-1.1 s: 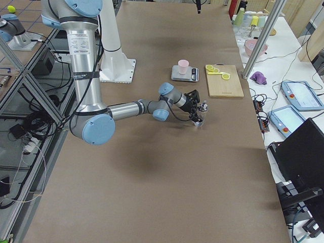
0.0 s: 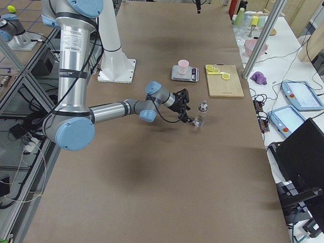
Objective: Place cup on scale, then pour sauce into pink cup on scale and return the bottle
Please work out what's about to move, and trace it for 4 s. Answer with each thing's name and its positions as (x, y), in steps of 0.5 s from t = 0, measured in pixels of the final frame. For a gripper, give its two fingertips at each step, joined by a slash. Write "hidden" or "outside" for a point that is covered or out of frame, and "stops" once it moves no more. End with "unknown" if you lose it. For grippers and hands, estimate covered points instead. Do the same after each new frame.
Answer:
robot's left gripper: (197, 9)/(198, 15) (197, 9)/(198, 15) (197, 4)/(198, 10) outside/(192, 3) outside/(187, 0) outside/(185, 1) outside/(184, 2) stops
robot's right gripper: (190, 111)/(192, 122) (182, 102)/(184, 115) (186, 110)/(189, 125) (181, 126)/(185, 141) (179, 153)/(185, 170) (179, 154)/(184, 171) (179, 150)/(182, 168) stops

